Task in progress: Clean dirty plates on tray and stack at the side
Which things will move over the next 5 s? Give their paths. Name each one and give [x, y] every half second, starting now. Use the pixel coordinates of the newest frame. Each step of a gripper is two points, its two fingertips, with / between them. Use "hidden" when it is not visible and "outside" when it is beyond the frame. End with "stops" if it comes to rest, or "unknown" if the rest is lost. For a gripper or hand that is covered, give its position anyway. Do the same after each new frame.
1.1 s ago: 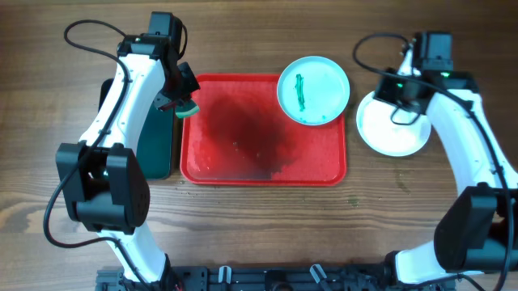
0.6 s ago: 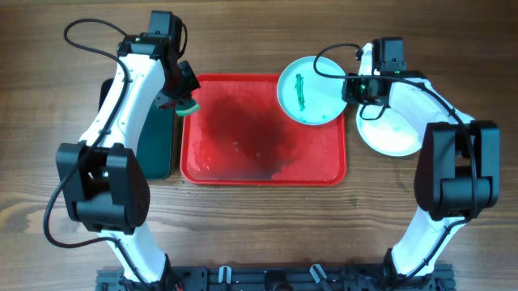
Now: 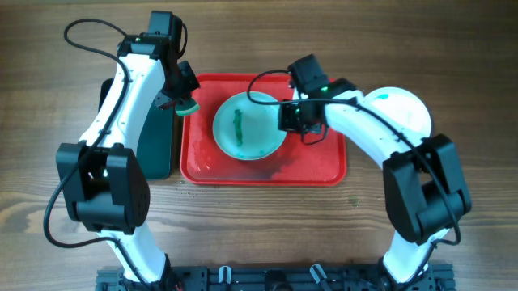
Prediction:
light teal plate with green smear: [249, 125] [247, 130] [245, 124] [245, 125] [245, 126] [246, 126] [250, 113] [245, 131] [241, 133] [241, 121] [251, 114]
green sponge: [185, 107] [185, 107] [215, 104] [218, 116] [221, 128] [229, 137] [245, 107] [257, 129] [245, 138] [234, 112] [198, 93]
robot's left gripper: [182, 97]/[182, 97] [183, 97]/[183, 97] [212, 95]/[212, 95] [247, 124]/[247, 124] [224, 107]/[224, 107] [233, 133]/[233, 133] [241, 99]/[241, 99] [261, 123]/[261, 123] [223, 130]/[223, 130] [229, 87]/[229, 87] [196, 90]/[196, 90]
robot's right gripper: [285, 125]/[285, 125] [279, 118]/[287, 119] [279, 123]/[279, 123] [279, 123]/[280, 123] [279, 122]/[279, 122] [279, 123]/[279, 123] [283, 120]/[283, 120] [278, 134]/[278, 134] [271, 130]/[272, 130] [275, 127]/[277, 127] [283, 128]/[283, 128]

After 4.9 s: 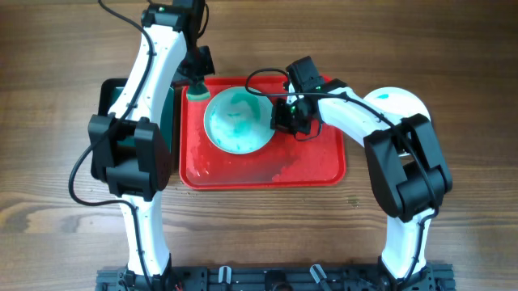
light teal plate with green smear: [240, 120] [295, 86] [293, 102] [304, 119] [399, 104] [394, 120] stops
green sponge: [197, 92] [202, 96] [203, 97] [203, 97] [203, 97] [169, 107] [146, 130] [145, 139] stops
robot's left gripper: [196, 82]/[196, 82] [201, 89]/[201, 89] [202, 88]/[202, 88] [202, 88]/[202, 88] [202, 88]/[202, 88] [190, 95]/[190, 95] [139, 138]/[149, 135] [89, 98]/[132, 78] stops
robot's right gripper: [273, 127]/[273, 127] [338, 90]/[338, 90] [334, 85]/[334, 85] [332, 104]/[333, 104] [435, 126]/[435, 126] [413, 113]/[434, 130] [354, 102]/[381, 108] [375, 82]/[409, 85] [417, 116]/[475, 116] [357, 148]/[403, 134] [350, 156]/[391, 144]

